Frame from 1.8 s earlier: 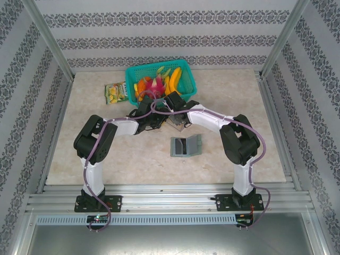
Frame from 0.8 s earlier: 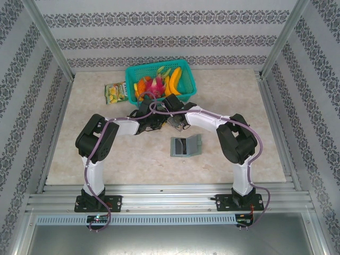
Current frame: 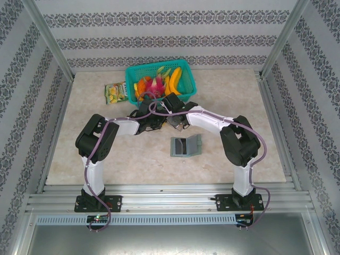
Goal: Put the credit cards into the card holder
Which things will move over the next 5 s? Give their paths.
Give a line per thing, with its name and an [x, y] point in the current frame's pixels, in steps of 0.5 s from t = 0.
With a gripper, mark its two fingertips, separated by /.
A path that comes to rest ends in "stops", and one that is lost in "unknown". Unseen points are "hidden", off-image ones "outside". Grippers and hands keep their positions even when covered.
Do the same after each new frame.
robot's right gripper: [178, 117]/[178, 117] [178, 116]/[179, 116] [179, 116]/[180, 115] [180, 115]/[182, 113] [179, 116]/[183, 113] [180, 118]/[183, 115] [181, 116]/[184, 113] [181, 116]/[185, 113] [182, 115]/[183, 114] [183, 113]/[183, 113] [184, 111]/[184, 111]

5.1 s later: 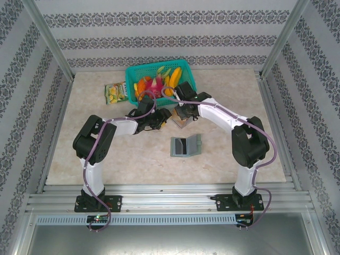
orange credit card: [181, 116] [181, 116] [181, 116] [181, 116] [181, 116] [181, 113] [182, 111] [183, 108] [185, 105] [186, 106] [188, 111]
robot's left gripper: [166, 122]/[171, 116] [166, 122]/[171, 116] [166, 122]/[171, 116] [166, 122]/[171, 116] [166, 122]/[171, 116] [166, 122]/[171, 116] [164, 119]/[169, 113] [178, 110]/[180, 104] [182, 102]/[182, 101] [184, 104]/[184, 104] [185, 108]/[186, 108]
robot's right gripper: [184, 112]/[185, 111] [184, 115]/[187, 114] [185, 116]/[189, 114] [183, 117]/[188, 115] [183, 116]/[186, 115] [184, 113]/[184, 113] [188, 110]/[188, 110] [190, 112]/[190, 112] [189, 109]/[189, 110] [193, 108]/[197, 112] [191, 109]/[192, 109]

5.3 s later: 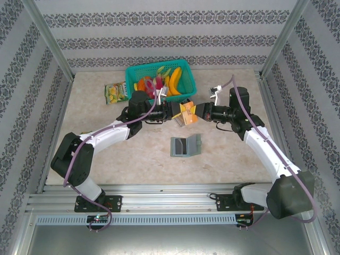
orange credit card: [189, 113] [189, 132] [198, 142] [199, 143] stops
robot's left gripper: [184, 110]/[185, 109] [167, 130]/[173, 125] [174, 143]/[181, 139] [174, 146]/[181, 143] [175, 146]/[183, 143] [174, 146]/[182, 143] [175, 147]/[183, 145] [177, 147]/[185, 145] [176, 145]/[185, 143] [174, 145]/[183, 144] [177, 147]/[183, 146]
robot's right gripper: [191, 110]/[191, 110] [189, 131]/[189, 131] [197, 137]/[197, 137] [199, 139]/[199, 139] stops

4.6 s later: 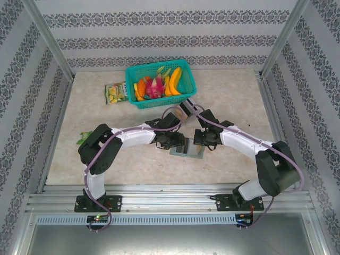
orange credit card: [199, 145] [199, 145] [200, 143] [209, 141] [210, 140] [201, 133] [195, 129] [195, 127] [193, 132] [185, 145] [186, 147]
robot's left gripper: [174, 146]/[183, 144] [178, 147]/[184, 146] [182, 144]/[188, 143] [193, 145]/[200, 144] [188, 145]/[195, 144] [186, 131]/[190, 126] [191, 127]/[193, 124] [192, 125]/[193, 124] [188, 128]/[188, 128] [183, 141]/[184, 141] [184, 144]/[184, 144]
robot's right gripper: [199, 141]/[199, 141] [199, 141]/[199, 141] [200, 140]/[200, 140] [215, 136]/[215, 136] [209, 138]/[209, 138] [196, 131]/[196, 131] [198, 128]/[198, 128] [198, 125]/[198, 125] [200, 132]/[203, 135] [199, 143]/[200, 144] [201, 146]/[201, 146]

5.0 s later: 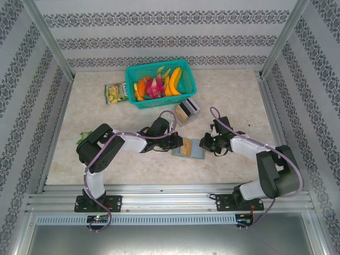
orange credit card: [186, 147] [188, 146] [190, 146] [191, 146] [192, 146] stops
robot's left gripper: [184, 144]/[184, 144] [185, 143]/[185, 143] [188, 143]/[188, 143] [189, 142]/[189, 142] [190, 144]/[191, 144] [191, 147]/[194, 146] [189, 148]/[190, 148] [191, 148]/[193, 147] [187, 150]/[191, 149] [191, 148]/[195, 148] [186, 150]/[192, 149]
robot's right gripper: [201, 145]/[201, 146] [201, 145]/[202, 145] [202, 145]/[203, 146] [206, 146]/[209, 147] [205, 147]/[208, 149] stops

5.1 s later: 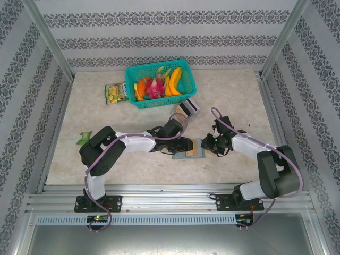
robot's left gripper: [185, 149]/[192, 148] [187, 148]/[193, 147] [191, 149]/[196, 149] [187, 147]/[193, 147] [174, 143]/[182, 142] [168, 146]/[176, 144] [166, 146]/[174, 144] [166, 144]/[173, 141] [171, 122]/[178, 118] [173, 114]/[180, 110] [172, 118]/[180, 114]
robot's right gripper: [203, 147]/[206, 148] [203, 147]/[206, 148] [203, 146]/[206, 148] [205, 144]/[209, 146] [206, 145]/[210, 147] [204, 146]/[208, 148] [201, 144]/[206, 146] [198, 135]/[203, 137] [196, 106]/[202, 106] [194, 103]/[201, 102] [193, 105]/[200, 104]

